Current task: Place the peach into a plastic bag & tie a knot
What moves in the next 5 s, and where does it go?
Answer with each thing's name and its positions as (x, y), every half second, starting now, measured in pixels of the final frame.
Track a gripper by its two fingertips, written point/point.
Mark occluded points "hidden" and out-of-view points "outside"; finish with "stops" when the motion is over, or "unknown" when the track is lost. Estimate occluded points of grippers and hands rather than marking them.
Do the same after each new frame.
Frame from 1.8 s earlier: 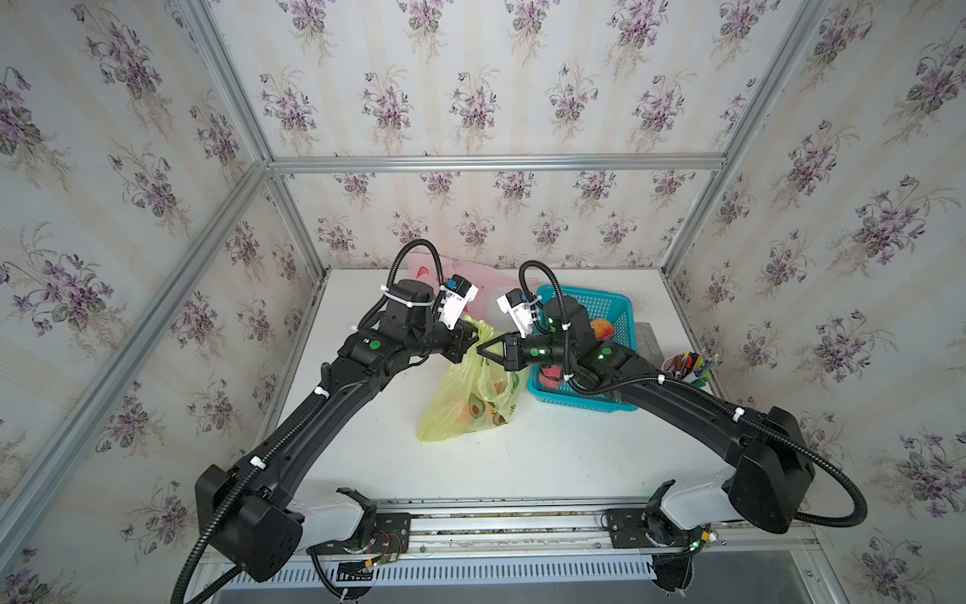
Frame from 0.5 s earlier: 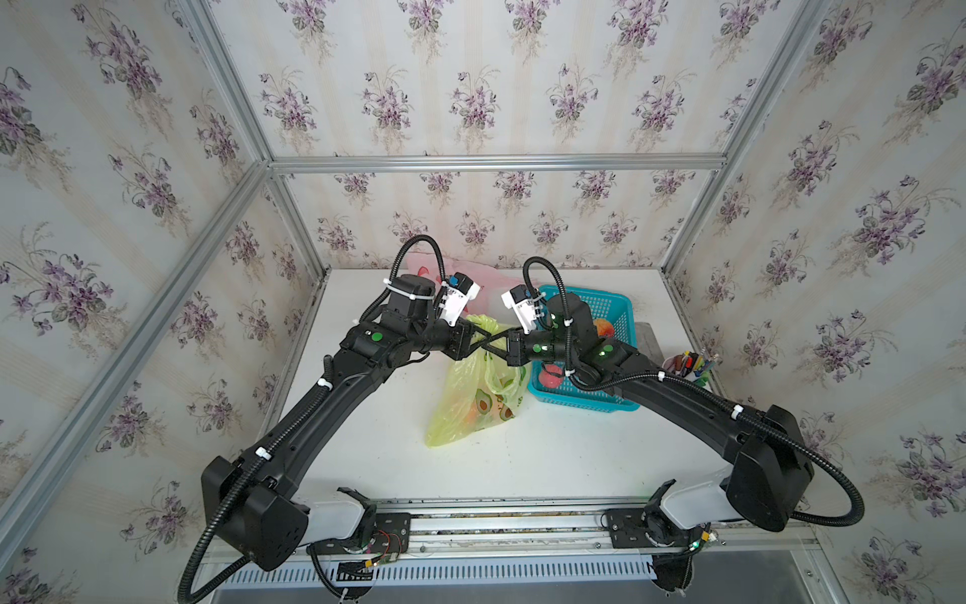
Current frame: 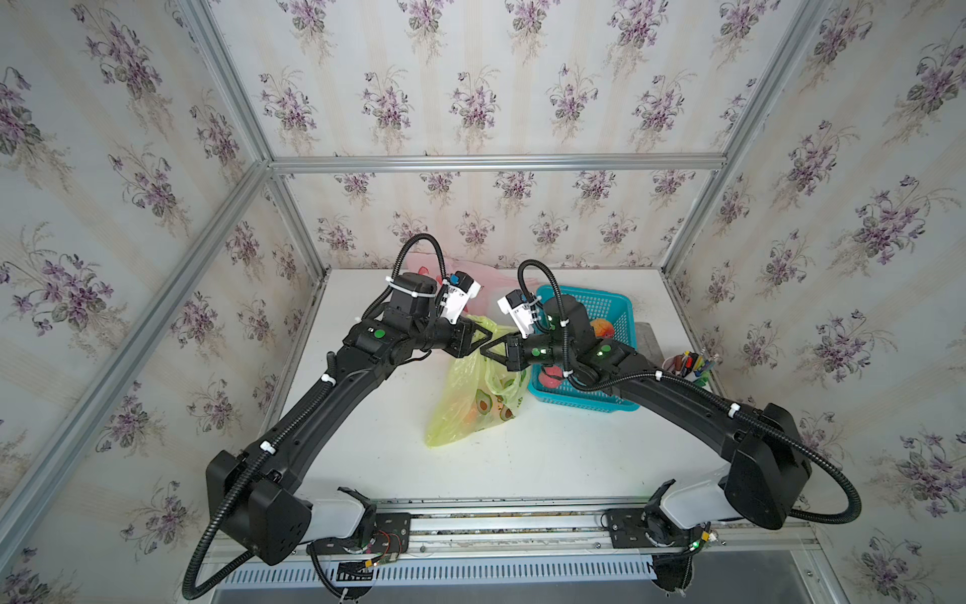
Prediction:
robot's left gripper: (482, 331)/(491, 335) (488, 334)/(488, 335) (487, 335)/(488, 335) (490, 345)/(490, 345) (489, 343)/(490, 344) (478, 345)/(489, 353) (486, 355)/(486, 355) (482, 353)/(482, 353) (481, 353)/(481, 354) (487, 359)/(487, 359) (497, 355)/(497, 355)
robot's right gripper: (481, 351)/(482, 351) (481, 350)/(489, 346) (503, 336)/(518, 317) (488, 349)/(498, 334) (484, 354)/(488, 348) (496, 342)/(496, 342) (496, 342)/(498, 340) (499, 342)/(501, 339) (503, 341)/(505, 339) (502, 333)/(503, 332) (489, 332)/(490, 331)

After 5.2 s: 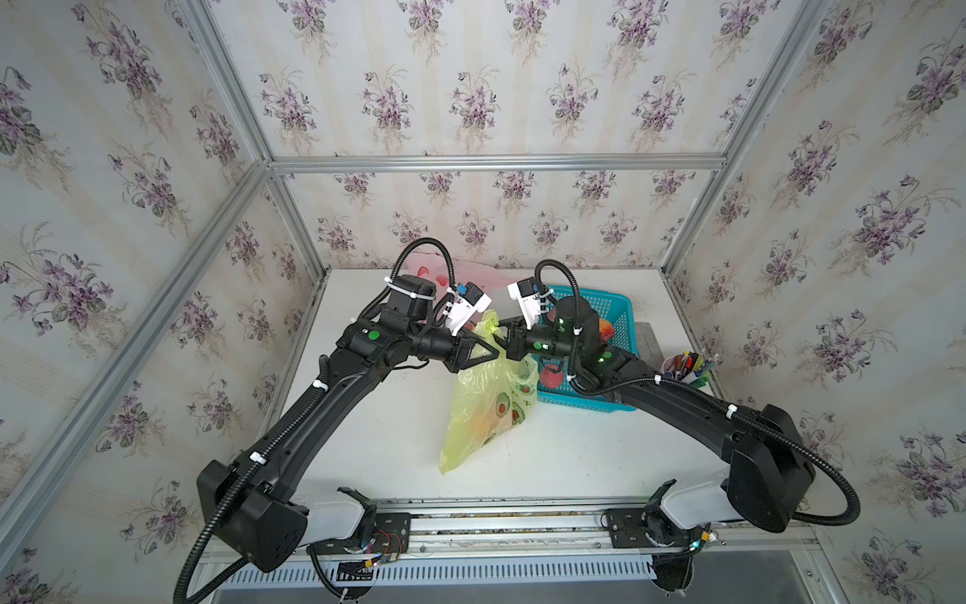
yellow-green plastic bag: (488, 391) (485, 381) (489, 373) (490, 371) (488, 375) (486, 377) (486, 376) (488, 373) (488, 375) (487, 381) (486, 392)
robot's left gripper: (497, 354)/(498, 354) (486, 353)/(497, 362) (465, 344)/(473, 354) (498, 342)/(502, 345) (485, 338)/(491, 342) (458, 312)/(467, 315) (472, 305)/(476, 305) (476, 311)/(479, 312) (481, 312)/(483, 312) (479, 315)/(479, 315) (481, 343)/(481, 343)
robot's right gripper: (482, 328)/(483, 328) (489, 319)/(489, 318) (494, 308)/(494, 308) (486, 309)/(486, 309) (484, 308)/(484, 308) (483, 310)/(483, 310) (483, 312)/(483, 312) (482, 311)/(482, 310) (481, 309)/(481, 309) (480, 313)/(480, 313) (486, 348)/(493, 344)

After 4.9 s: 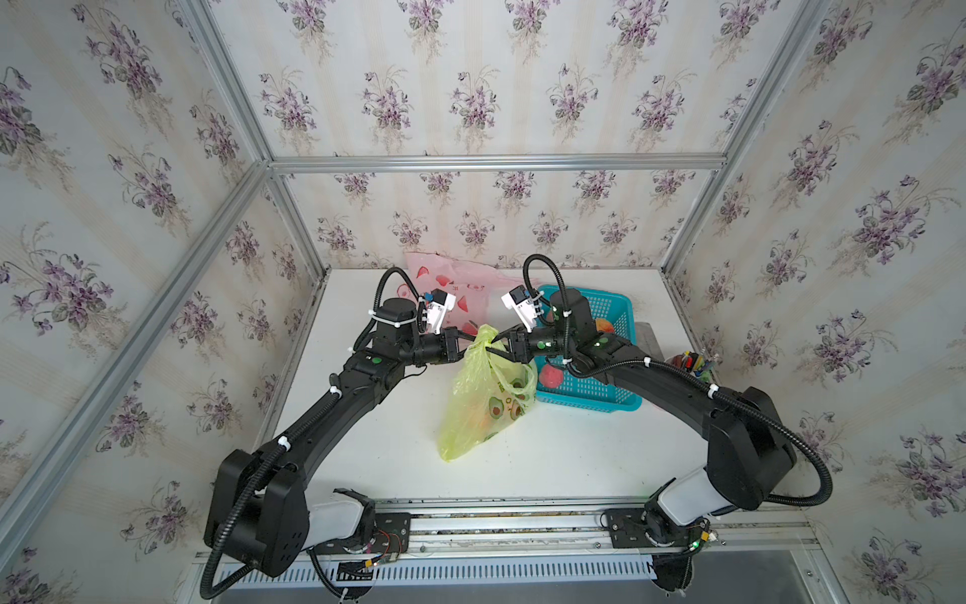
yellow-green plastic bag: (486, 393) (486, 391) (485, 391) (485, 390) (482, 384) (471, 364) (469, 373) stops
robot's left gripper: (481, 342)/(482, 342) (482, 337)/(482, 336) (482, 336)/(482, 336) (482, 335)/(482, 335) (480, 326)/(480, 326) (462, 304)/(462, 304) (464, 317)/(464, 317) (465, 320)/(465, 320) (465, 321)/(465, 321) (444, 308)/(445, 308) (426, 298)/(426, 298)
robot's right gripper: (484, 345)/(490, 342) (505, 341)/(515, 334) (485, 351)/(497, 344) (481, 344)/(490, 340) (490, 348)/(490, 347) (507, 377)/(507, 377) (474, 341)/(486, 335) (466, 337)/(475, 333) (468, 338)/(470, 337) (493, 374)/(493, 373) (513, 395)/(514, 395)

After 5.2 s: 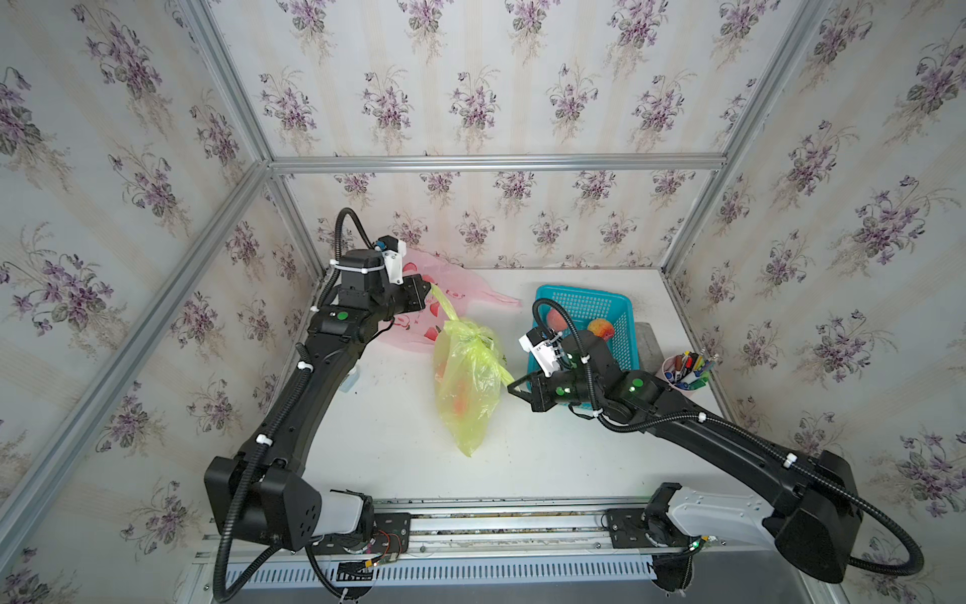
yellow-green plastic bag: (468, 377) (440, 368) (413, 358) (391, 349) (391, 344) (391, 344) (394, 348) (403, 356) stops
pink plastic bag: (433, 299) (434, 304) (435, 309) (436, 312) (435, 310) (436, 309) (452, 299) (489, 278) (502, 301) (507, 310) (499, 301)
robot's left gripper: (428, 284)/(428, 284) (347, 260)/(354, 258) (364, 273)/(398, 267) (458, 291)/(487, 298) (444, 315)/(466, 322) (441, 320)/(450, 322) (454, 289)/(454, 289) (470, 283)/(470, 283) (486, 296)/(487, 296) (489, 295)/(489, 295) (487, 283)/(487, 283)
robot's right gripper: (509, 389)/(510, 389) (430, 359)/(431, 359) (444, 339)/(459, 337) (503, 331)/(522, 331) (521, 333)/(539, 334) (523, 337)/(540, 337) (528, 331)/(546, 331) (558, 308)/(584, 313) (547, 313)/(573, 317) (551, 313)/(568, 317) (561, 314)/(577, 318)

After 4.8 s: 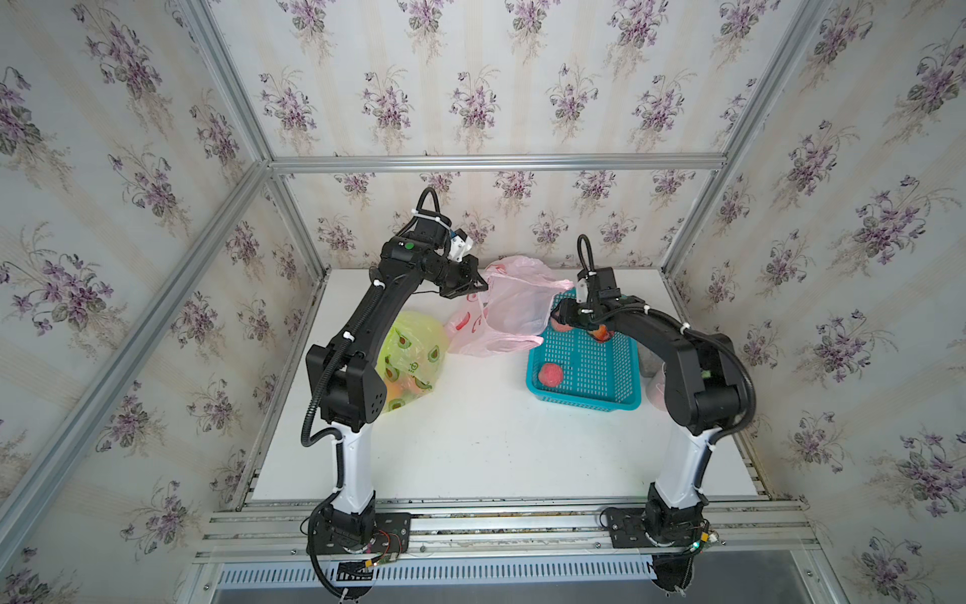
pink plastic bag: (506, 307) (495, 301) (493, 304) (487, 311) (488, 317) stops
pink peach: (560, 320) (559, 314) (533, 289) (519, 300) (508, 310) hidden hidden hidden hidden hidden hidden
pink peach: (551, 374) (551, 374) (551, 374) (551, 374) (551, 374) (551, 374) (551, 374) (551, 374) (548, 376) (558, 343) (537, 314)
robot's right gripper: (554, 314)/(570, 318) (562, 326)/(578, 328) (524, 283)/(538, 287) (512, 282)/(527, 284) (499, 304)/(513, 307) (514, 300)/(537, 303) (566, 337)/(590, 339) (552, 361)/(576, 365) (543, 372)/(561, 375) (557, 339)/(570, 340) (523, 305)/(544, 308)

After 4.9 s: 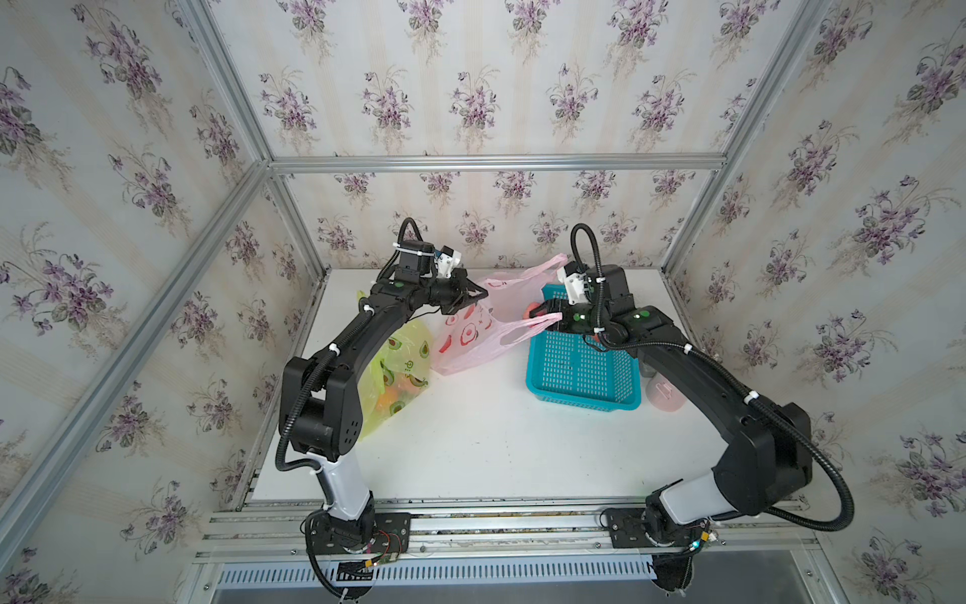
orange-red peach: hidden (601, 329) hidden (596, 331) (593, 327) (566, 320) hidden hidden hidden hidden hidden
robot's right gripper: (531, 314)/(549, 316) (558, 307)/(579, 312) (579, 324)/(610, 331) (581, 321)/(612, 326) (584, 327)/(604, 330) (565, 324)/(583, 329) (520, 305)/(541, 312) (577, 320)/(594, 324) (571, 338)/(582, 337) (563, 333)/(571, 331) (555, 324)/(555, 324)

